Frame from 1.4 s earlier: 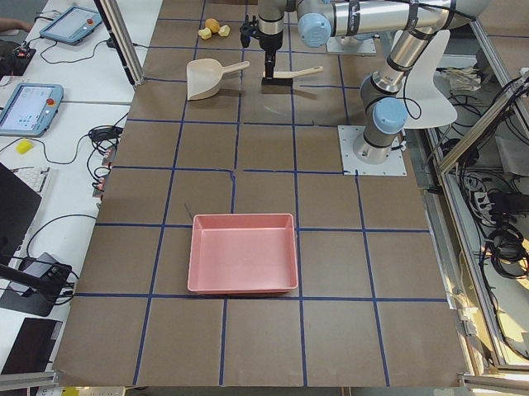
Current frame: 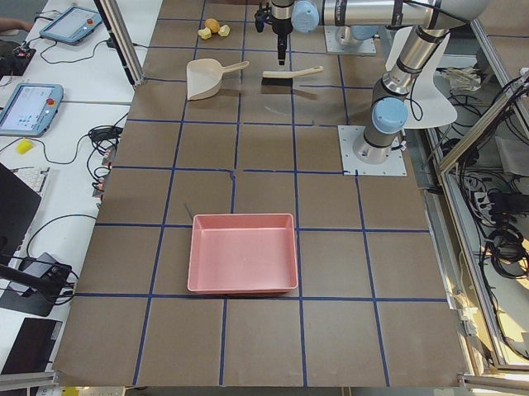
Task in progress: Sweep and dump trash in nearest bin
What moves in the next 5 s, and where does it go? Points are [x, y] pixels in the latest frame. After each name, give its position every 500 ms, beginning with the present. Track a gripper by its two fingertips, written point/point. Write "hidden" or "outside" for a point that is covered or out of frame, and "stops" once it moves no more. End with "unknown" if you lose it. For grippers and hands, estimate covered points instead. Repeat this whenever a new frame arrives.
robot's left gripper: [282, 66]/[283, 50] [286, 66]/[286, 52] [288, 69]/[288, 55] [291, 73]/[292, 60] [297, 79]/[298, 67] [301, 79]/[302, 66] [303, 80]/[304, 67] [305, 80]/[307, 68] [307, 79]/[308, 66] stops

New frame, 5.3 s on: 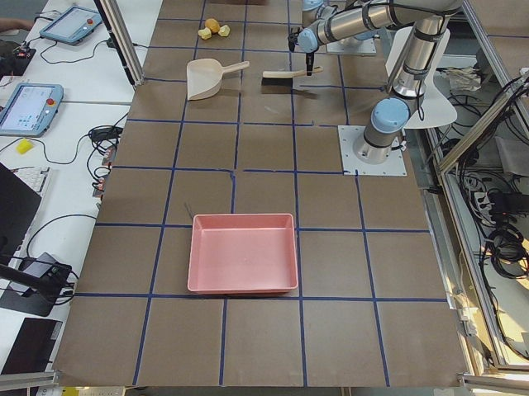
beige hand brush with black bristles: [287, 77] [287, 71] [287, 64] [288, 58] [264, 67] [255, 77] stops
beige dustpan: [208, 78] [208, 78] [208, 78] [208, 78] [208, 78] [208, 78] [208, 78] [208, 78] [208, 78] [207, 78] [203, 65]
robot's left gripper: [309, 77]/[309, 72] [308, 73]/[308, 70] [312, 66]/[312, 63] [315, 60]/[314, 57] [292, 68]/[292, 65] [281, 80]/[281, 77] [280, 83]/[280, 80] [280, 86]/[280, 83] stops
robot's right gripper: outside outside outside [234, 24]/[234, 15] [233, 57]/[231, 47] [237, 69]/[234, 59] [241, 71]/[238, 61] [240, 73]/[238, 63] [239, 75]/[237, 66] [239, 74]/[238, 70] [236, 69]/[235, 66]

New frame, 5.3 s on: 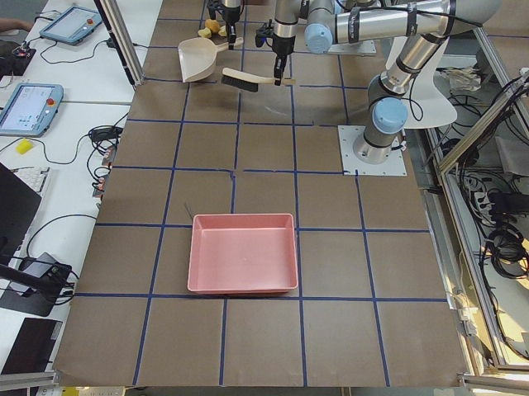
beige hand brush with black bristles: [250, 80] [252, 76] [251, 74] [239, 63] [225, 49] [223, 44] [221, 39] [220, 34] stops
beige dustpan: [201, 57] [198, 27] [204, 7] [210, 2] [216, 1] [217, 4] [218, 6] stops
robot's left gripper: [278, 86]/[279, 83] [278, 84]/[279, 81] [278, 81]/[279, 78] [264, 70]/[265, 67] [248, 53]/[249, 50] [235, 48]/[235, 45] [233, 43]/[234, 41] [241, 38]/[242, 36] [243, 39]/[244, 37] [242, 39]/[243, 37] [242, 31]/[242, 28]
robot's right gripper: [232, 50]/[231, 47] [228, 14]/[226, 11] outside outside outside outside outside outside stops

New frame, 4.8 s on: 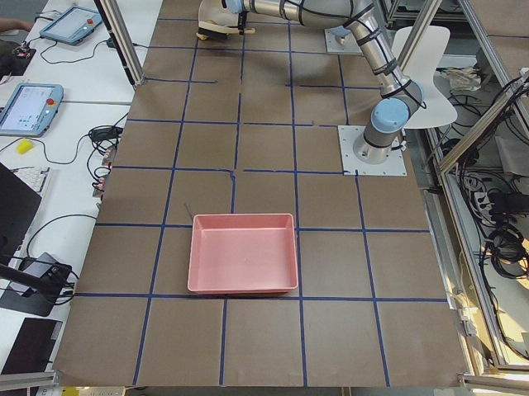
beige hand brush with black bristles: [220, 31] [218, 31] [217, 33] [216, 36] [215, 38] [218, 36] [224, 27] [231, 17] [230, 12] [222, 14] [212, 26]
robot's left gripper: [242, 35]/[242, 33] [240, 33]/[241, 31] [236, 38]/[237, 36] [235, 42]/[236, 39] [236, 44]/[237, 41] [239, 42]/[240, 40] [247, 38]/[248, 35] [252, 27]/[253, 25] [257, 16]/[258, 13] [246, 20]/[247, 17] [231, 32]/[232, 29]

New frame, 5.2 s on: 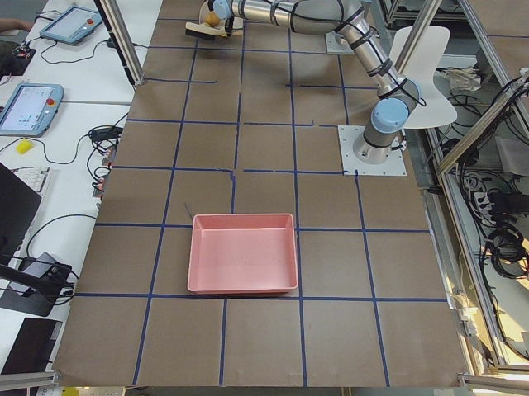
beige hand brush with black bristles: [208, 31] [214, 32] [219, 32] [224, 28] [228, 19] [232, 11] [234, 12] [234, 26] [235, 40] [257, 59] [272, 70]
robot's left gripper: [230, 37]/[230, 34] [232, 39]/[232, 36] [240, 37]/[240, 34] [248, 33]/[249, 30] [251, 24]/[252, 22] [253, 15]/[253, 12] [256, 12]/[257, 9] [249, 23]/[250, 20] [257, 40]/[257, 38] [283, 56]/[282, 53] [300, 64]/[299, 62]
robot's right gripper: outside outside outside outside outside [222, 0]/[217, 1] outside/[216, 0] outside outside outside outside

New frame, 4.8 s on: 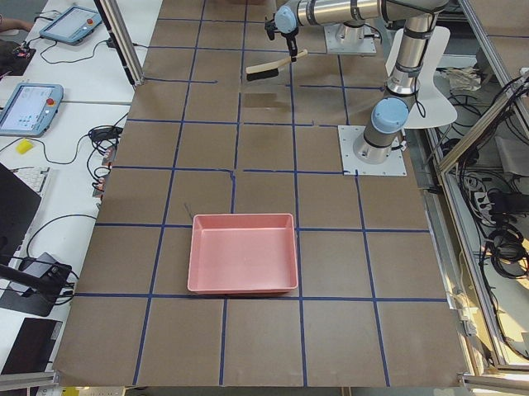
beige hand brush with black bristles: [269, 68] [274, 71] [279, 73] [283, 75] stops
robot's left gripper: [294, 62]/[293, 60] [303, 64]/[303, 61] [307, 65]/[307, 63] [307, 74]/[307, 71] stops

